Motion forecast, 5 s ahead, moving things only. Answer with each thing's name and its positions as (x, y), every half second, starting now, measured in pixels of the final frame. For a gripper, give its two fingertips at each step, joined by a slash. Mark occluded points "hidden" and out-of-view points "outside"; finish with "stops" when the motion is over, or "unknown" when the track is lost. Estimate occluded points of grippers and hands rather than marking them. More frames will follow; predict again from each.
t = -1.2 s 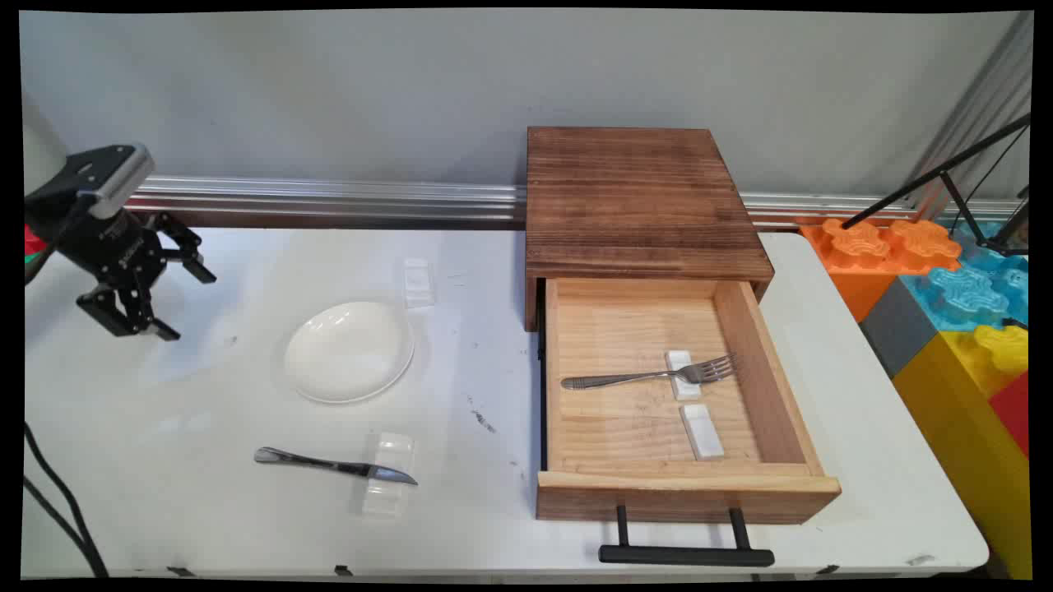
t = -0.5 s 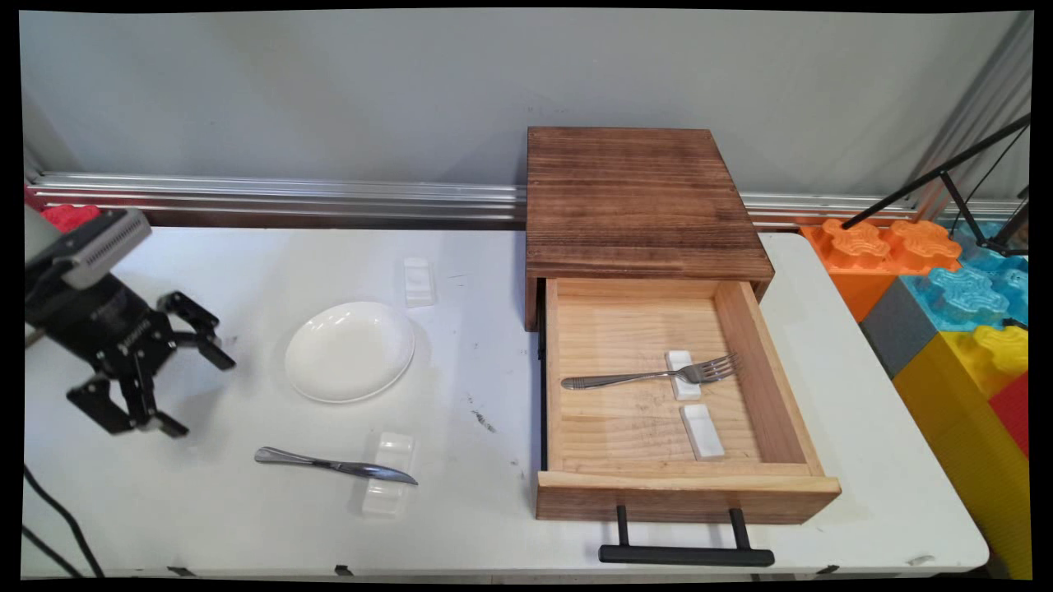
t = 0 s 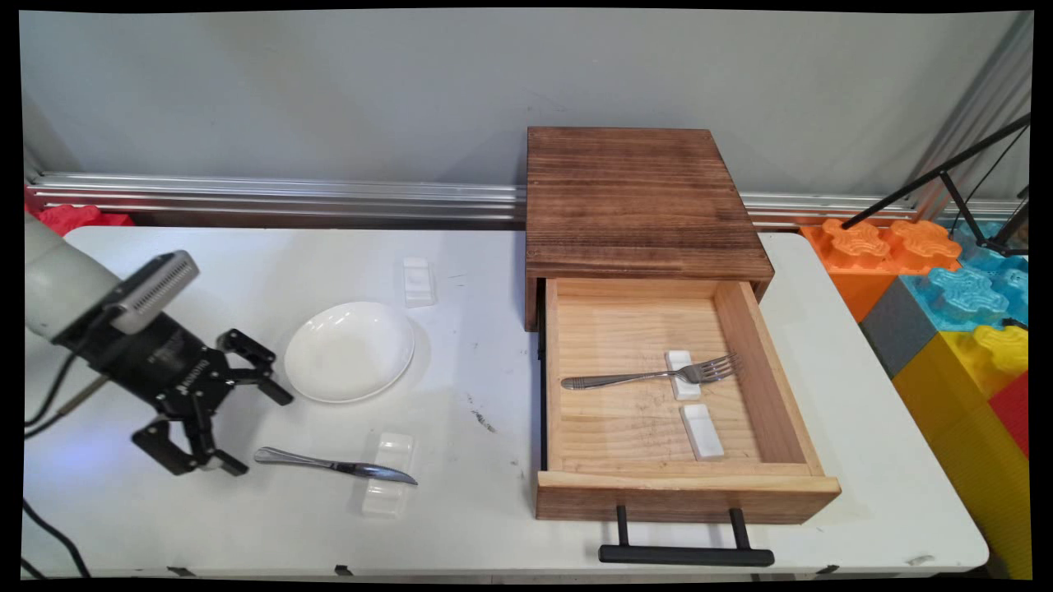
silver table knife: (336, 465) (336, 465) (336, 465) (336, 465) (336, 465) (332, 460) (327, 452) (332, 425) (382, 386) (467, 357) (572, 352)
black robot gripper: (290, 400)/(244, 472) (319, 409)/(275, 478) (339, 420)/(297, 488) (343, 429)/(304, 496) (347, 444)/(321, 491) (343, 452)/(328, 476) (337, 451)/(327, 462) (339, 423)/(330, 435) (380, 382)/(372, 399) (468, 352)/(463, 372) (570, 347)/(566, 366)

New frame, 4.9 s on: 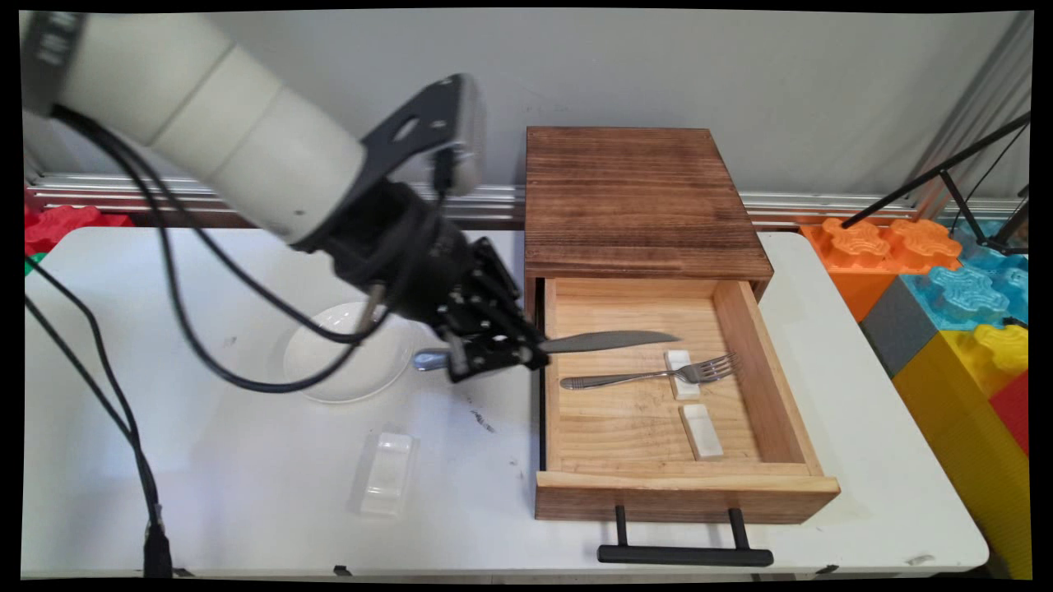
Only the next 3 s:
silver table knife: (546, 347) (640, 364) (683, 375) (679, 397) (675, 411) (670, 417) (665, 422)
black robot gripper: (545, 342)/(540, 362) (638, 359)/(635, 376) (678, 372)/(678, 386) (676, 394)/(676, 407) (670, 408)/(670, 421) (666, 413)/(666, 426) (661, 419)/(661, 431)

